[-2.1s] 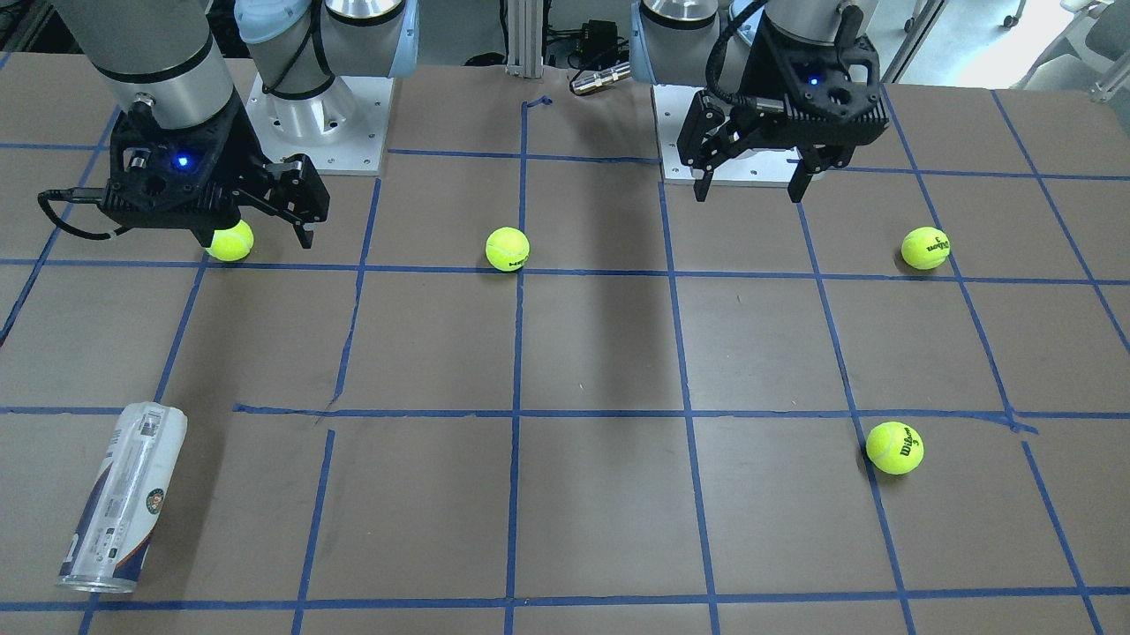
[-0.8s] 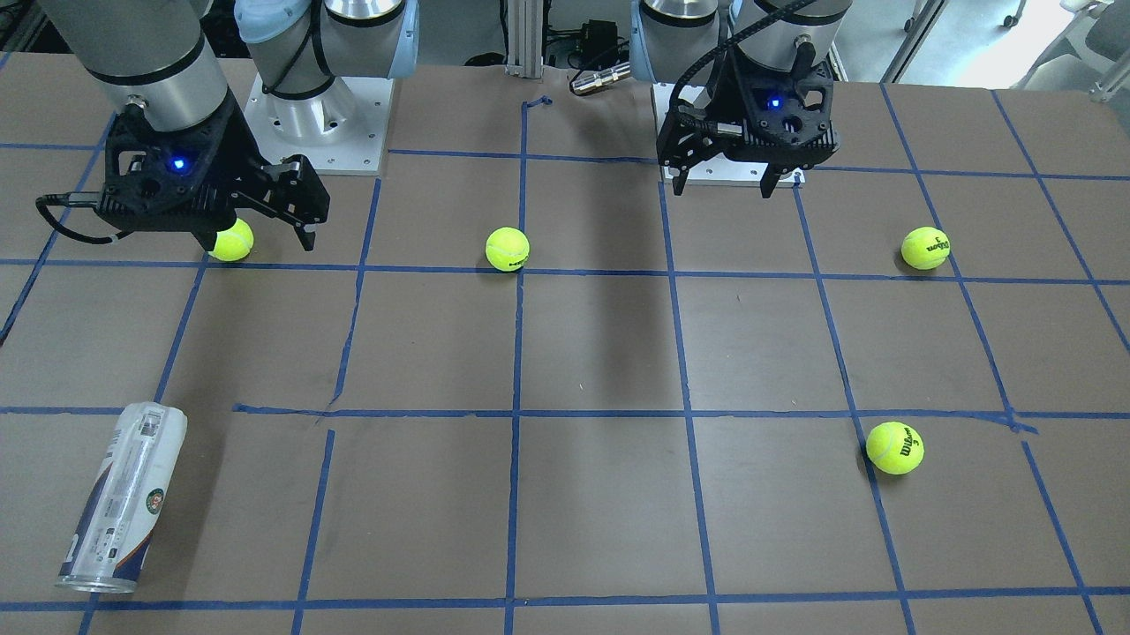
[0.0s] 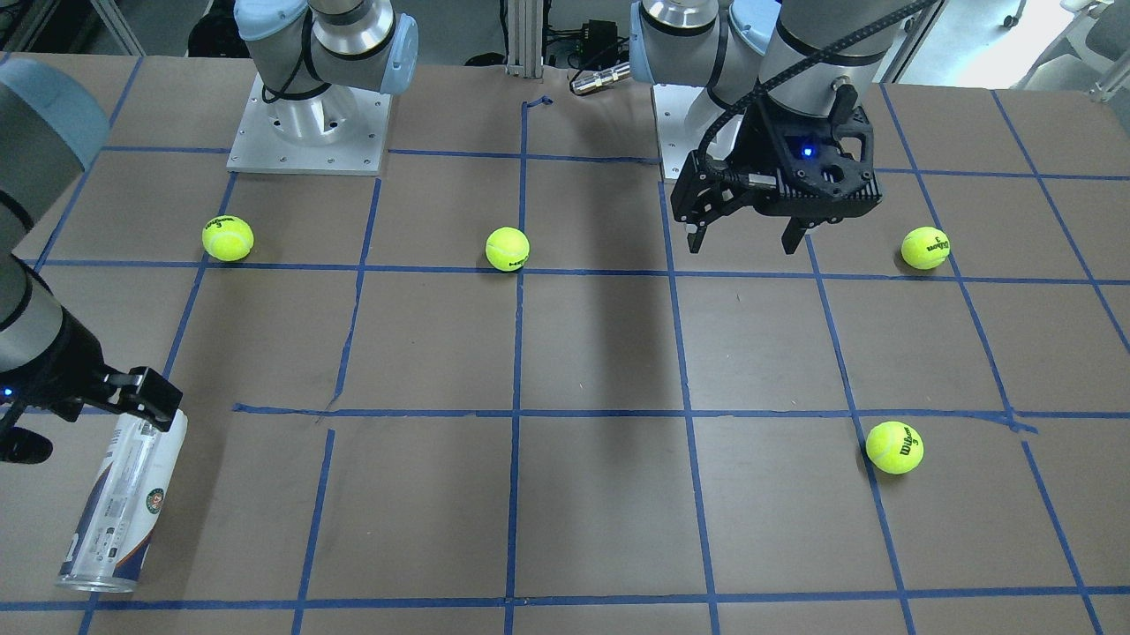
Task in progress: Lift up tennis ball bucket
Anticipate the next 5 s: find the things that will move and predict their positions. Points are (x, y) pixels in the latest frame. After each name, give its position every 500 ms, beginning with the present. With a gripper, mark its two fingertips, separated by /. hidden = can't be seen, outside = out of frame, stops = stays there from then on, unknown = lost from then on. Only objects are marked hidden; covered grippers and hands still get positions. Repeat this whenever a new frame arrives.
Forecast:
clear tennis ball can: (124, 496) (124, 496) (124, 496) (124, 496) (146, 491) (178, 484) (211, 477) (308, 457) (403, 437) (465, 424) (525, 411)
robot's left gripper: (780, 251)/(695, 251) (800, 266)/(715, 268) (824, 260)/(737, 261) (778, 235)/(692, 234) (766, 231)/(684, 235) (768, 231)/(687, 236) (755, 226)/(672, 225) (758, 225)/(676, 221) (766, 229)/(684, 225) (778, 234)/(697, 232) (789, 236)/(708, 235)
robot's right gripper: (168, 421)/(82, 413) (166, 493)/(87, 485) (164, 500)/(88, 493) (177, 496)/(105, 491) (178, 500)/(107, 494) (168, 494)/(119, 493) (202, 470)/(156, 482) (343, 436)/(314, 472) (433, 407)/(427, 448) (504, 400)/(506, 440) (526, 395)/(529, 434)

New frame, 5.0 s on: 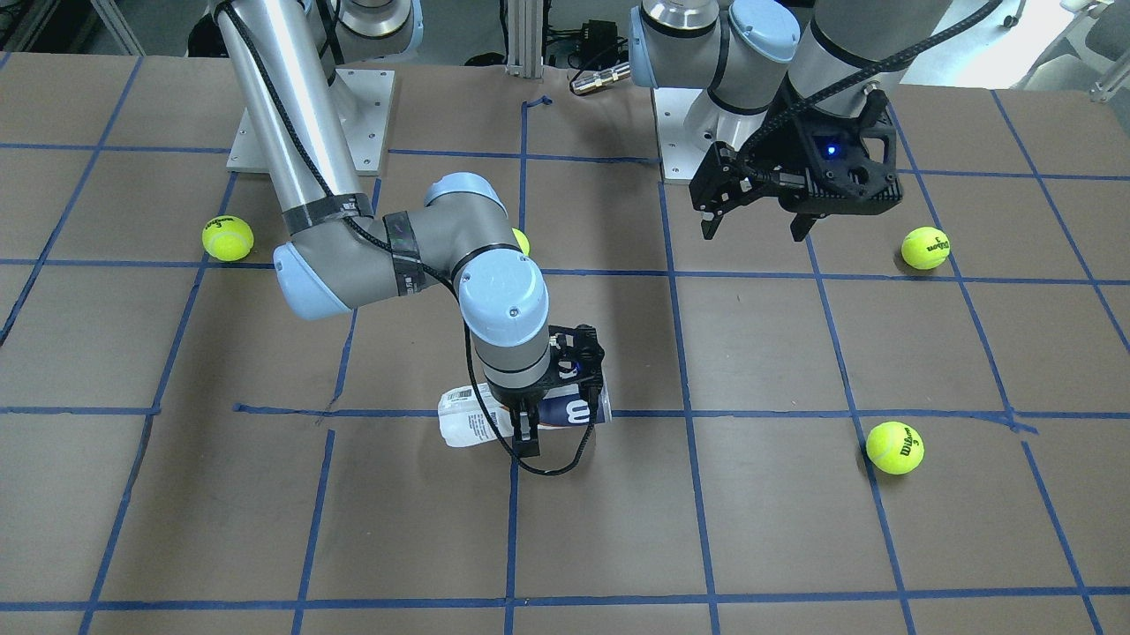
clear tennis ball can: (524, 411) (528, 413) (532, 414) (533, 427) (533, 441) (533, 437) (533, 436) (533, 436) (533, 436) (530, 433) (527, 423)
robot's left gripper: (788, 236)/(707, 235) (794, 241)/(713, 241) (793, 263)/(712, 263) (754, 327)/(681, 324) (678, 397)/(616, 390) (653, 443)/(596, 438) (635, 439)/(584, 439) (624, 431)/(575, 433) (611, 432)/(578, 433) (603, 430)/(581, 432) (579, 418)/(572, 419)
robot's right gripper: (526, 394)/(529, 434) (535, 400)/(534, 446) (533, 374)/(529, 435) (490, 348)/(461, 409) (431, 320)/(370, 365) (375, 298)/(290, 310) (328, 263)/(235, 263) (311, 220)/(215, 222) (307, 214)/(210, 217) (313, 199)/(220, 202) (305, 201)/(213, 204)

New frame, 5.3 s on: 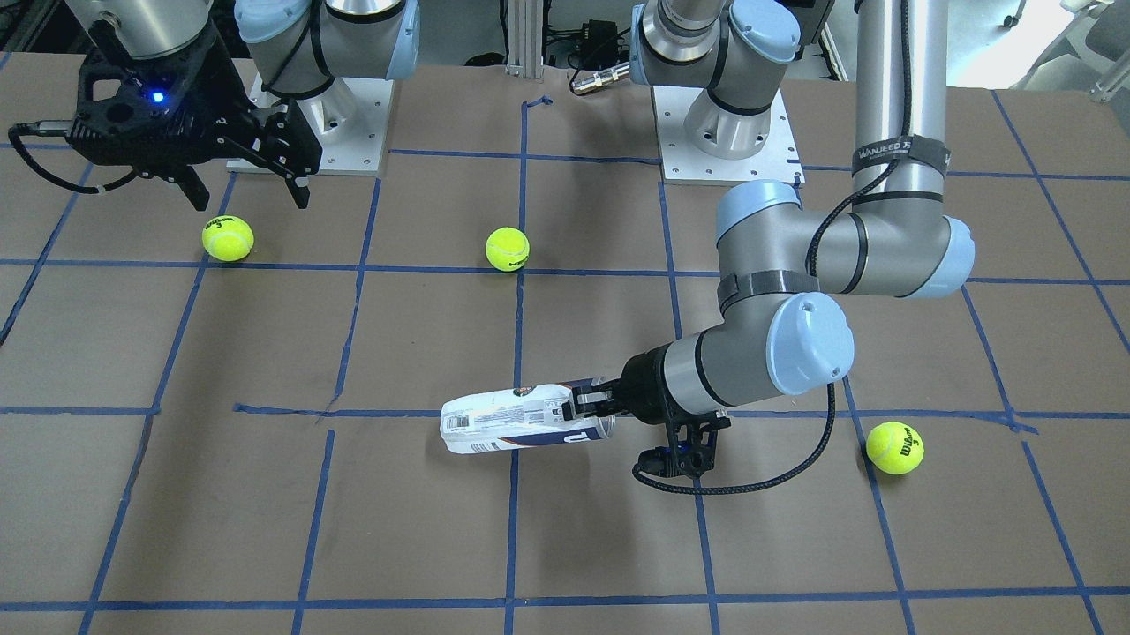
clear tennis ball can: (526, 418) (524, 400) (526, 384) (580, 408) (628, 432) (640, 462) (642, 470) stops
robot's left gripper: (568, 411)/(566, 411) (541, 388)/(541, 388) (532, 372)/(532, 372) (588, 398)/(588, 398) (610, 404)/(610, 404) (621, 437)/(621, 437) (610, 457)/(610, 457) (615, 455)/(595, 453) (650, 433)/(572, 423) (673, 339)/(581, 326) (699, 205)/(611, 194)

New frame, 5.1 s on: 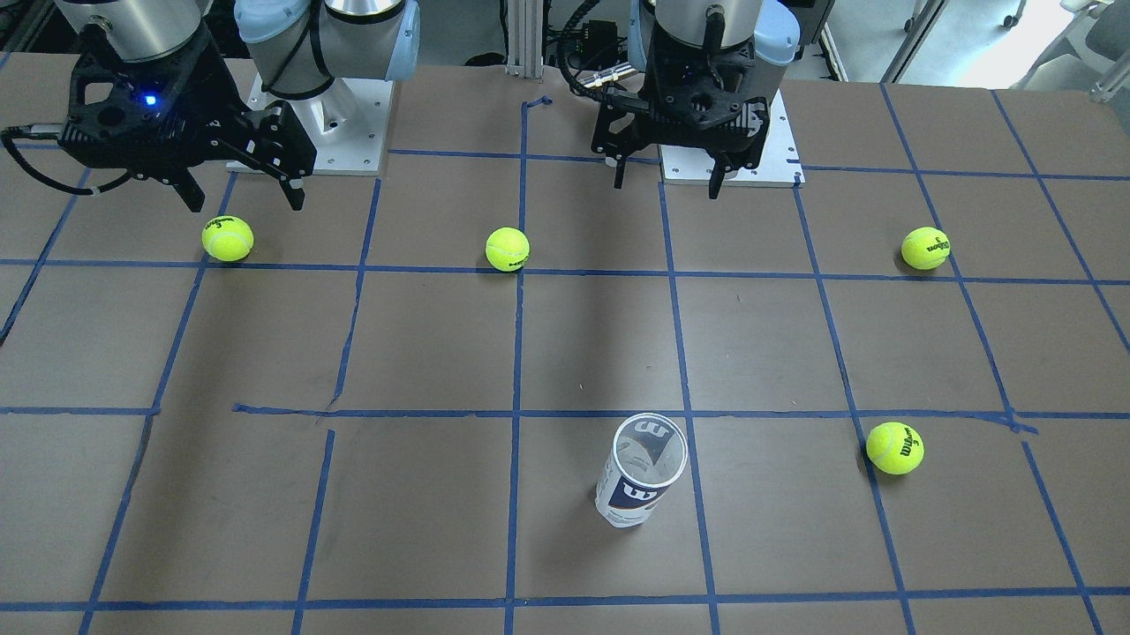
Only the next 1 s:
robot's left gripper: (710, 197)/(624, 188) (806, 186)/(717, 178) (818, 180)/(729, 173)

